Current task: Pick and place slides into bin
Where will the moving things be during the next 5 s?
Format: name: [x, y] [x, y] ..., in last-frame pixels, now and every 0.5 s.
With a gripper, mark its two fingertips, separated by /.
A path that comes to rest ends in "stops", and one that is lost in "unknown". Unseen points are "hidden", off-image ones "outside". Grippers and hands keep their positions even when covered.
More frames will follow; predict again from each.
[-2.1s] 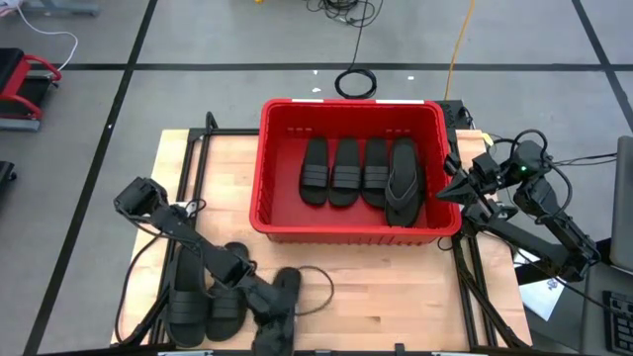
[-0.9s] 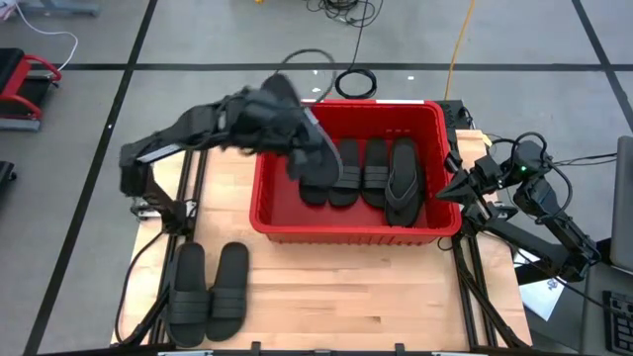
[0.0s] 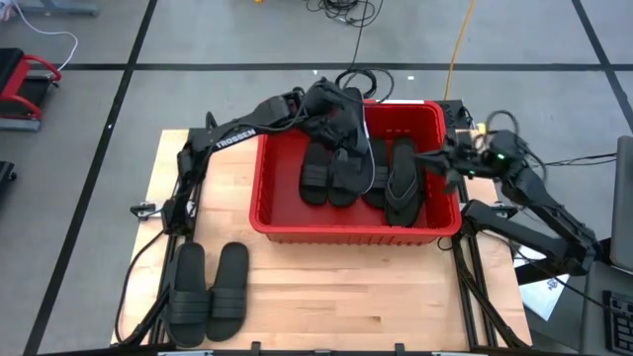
black flip-flop: [351, 141] [352, 143] [352, 148] [351, 152] [352, 157] [354, 161] [361, 164] [372, 166] [379, 162] [384, 155] [389, 147]
robot's left gripper: [362, 155]/[362, 155] [363, 155]/[363, 155] [360, 160]/[360, 160] [365, 161]/[365, 161] [365, 167]/[365, 167] [365, 171]/[365, 171] [364, 172]/[364, 172] [365, 165]/[366, 169] [365, 162]/[366, 169] [354, 152]/[358, 156] [367, 147]/[371, 147]
robot's right gripper: [414, 156]/[414, 156] [391, 152]/[391, 150] [390, 153]/[389, 137] [373, 151]/[375, 136] [364, 151]/[367, 137] [359, 154]/[361, 143] [354, 150]/[354, 149] [367, 154]/[367, 154] [372, 155]/[372, 155] [383, 141]/[383, 141] [396, 132]/[396, 132]

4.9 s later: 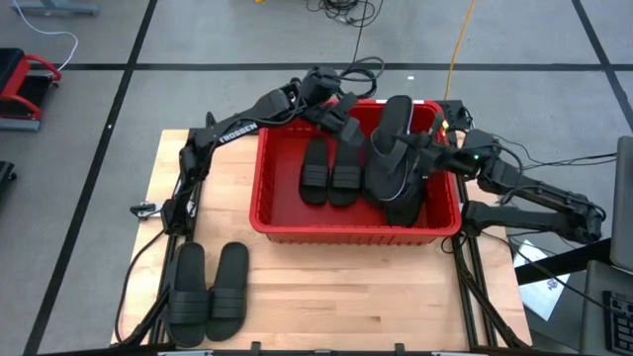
black flip-flop: [389, 148] [391, 145] [389, 145] [389, 143] [391, 138] [389, 137] [389, 138] [388, 140] [383, 143] [377, 144] [376, 156]
robot's left gripper: [369, 146]/[372, 147] [370, 133]/[374, 133] [370, 139]/[374, 139] [367, 145]/[372, 146] [373, 136]/[378, 136] [383, 132]/[387, 132] [380, 132]/[385, 134] [372, 142]/[372, 142] [372, 138]/[372, 138] [365, 137]/[365, 137] [372, 155]/[372, 155]
robot's right gripper: [393, 135]/[393, 135] [397, 132]/[397, 132] [395, 133]/[395, 133] [394, 131]/[394, 131] [395, 131]/[395, 131] [395, 130]/[395, 130] [395, 131]/[395, 131] [393, 134]/[393, 134] [388, 152]/[390, 143] [398, 143]/[403, 131] [408, 146]/[413, 134]

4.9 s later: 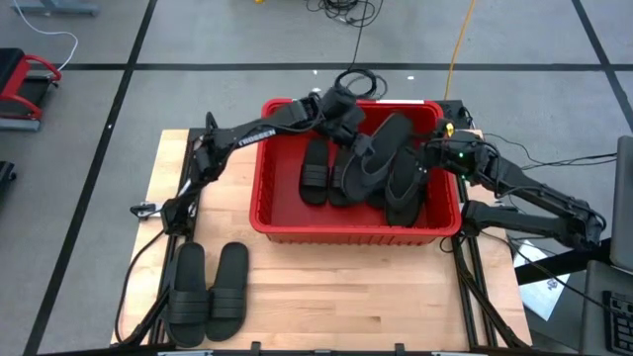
black flip-flop: [376, 156] [377, 155] [378, 168] [376, 167] [380, 159] [386, 150] [383, 160] [380, 170] [379, 176] stops
robot's left gripper: [371, 153]/[371, 153] [372, 153]/[372, 153] [375, 164]/[375, 164] [376, 161]/[376, 161] [383, 157]/[383, 157] [384, 143]/[384, 143] [369, 169]/[369, 169] [374, 170]/[374, 170] [379, 173]/[379, 173] [382, 173]/[386, 171] [381, 172]/[393, 167]
robot's right gripper: [405, 145]/[411, 133] [414, 143]/[419, 133] [416, 143]/[422, 133] [419, 143]/[424, 133] [419, 143]/[424, 133] [418, 144]/[423, 134] stops

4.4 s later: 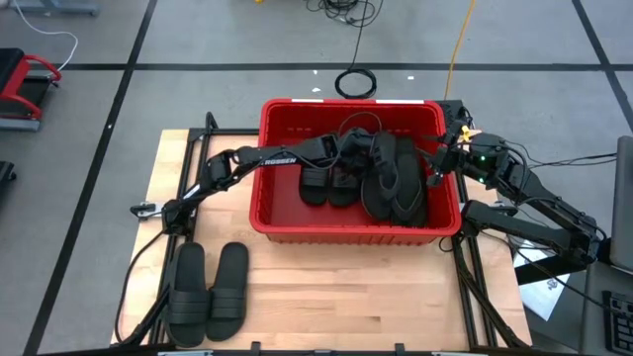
robot's left gripper: [381, 173]/[383, 172] [380, 173]/[392, 167] [381, 171]/[394, 166] [377, 169]/[390, 164] [365, 138]/[367, 144] [330, 172]/[330, 173] [302, 215]/[302, 215] [261, 211]/[261, 211] [259, 199]/[259, 199] [254, 255]/[254, 255] [221, 278]/[221, 288]
robot's right gripper: [416, 147]/[420, 136] [416, 147]/[420, 136] [416, 149]/[420, 138] [416, 149]/[421, 139] [425, 155]/[426, 152] [423, 154]/[423, 154] [417, 165]/[417, 165] [375, 187]/[375, 187] [378, 188]/[378, 186] [389, 193]/[389, 192] [388, 164]/[388, 164]

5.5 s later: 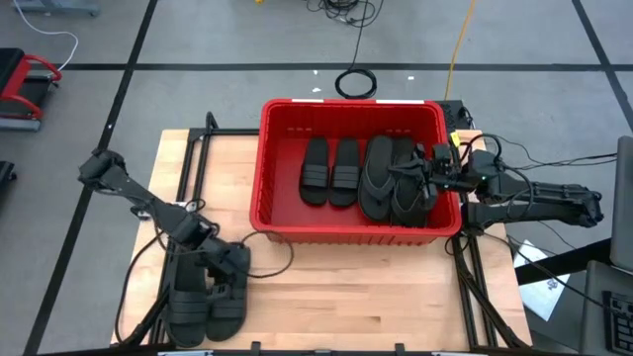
large black slide sandal: [228, 292] [228, 292] [230, 291] [240, 289] [249, 302] [246, 250] [295, 163] [254, 142] [283, 141] [310, 143] [334, 162]
robot's left gripper: [235, 284]/[233, 301] [233, 288]/[232, 303] [233, 291]/[231, 303] [246, 302]/[246, 302] [250, 319]/[250, 320] [244, 274]/[244, 274] [294, 181]/[294, 181] [260, 168]/[260, 168] [248, 164]/[248, 164] [315, 160]/[315, 160] [340, 181]/[340, 181]
robot's right gripper: [389, 168]/[389, 168] [391, 180]/[391, 180] [393, 179]/[393, 179] [393, 178]/[393, 178] [393, 178]/[393, 178] [393, 179]/[393, 179] [394, 181]/[394, 181] [399, 157]/[399, 157] [405, 132]/[405, 132] [411, 125]/[411, 124] [400, 141]/[400, 141]

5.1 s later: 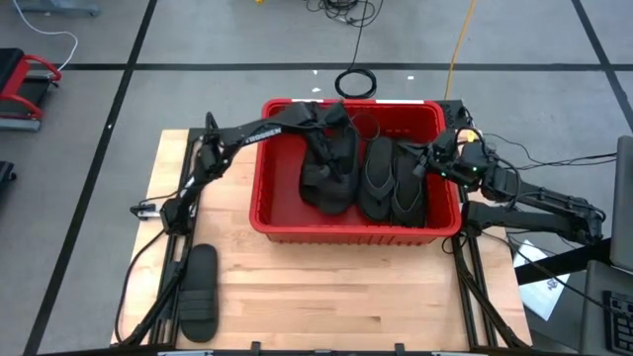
large black slide sandal: [338, 166] [340, 174] [342, 180] stops
robot's left gripper: [340, 183]/[340, 183] [345, 189]/[345, 189] [351, 188]/[351, 188] [352, 191]/[352, 192] [352, 183]/[351, 190] [353, 180]/[352, 189] [335, 130]/[332, 143] [267, 218]/[267, 218] [237, 272]/[237, 272] [221, 283]/[220, 284] [201, 282]/[196, 289]
robot's right gripper: [399, 143]/[399, 143] [402, 145]/[402, 145] [402, 145]/[402, 145] [402, 145]/[402, 145] [402, 145]/[402, 145] [402, 145]/[402, 145] [405, 146]/[405, 146] [402, 154]/[402, 153] [399, 153]/[399, 153] [398, 153]/[398, 153] [396, 160]/[396, 159]

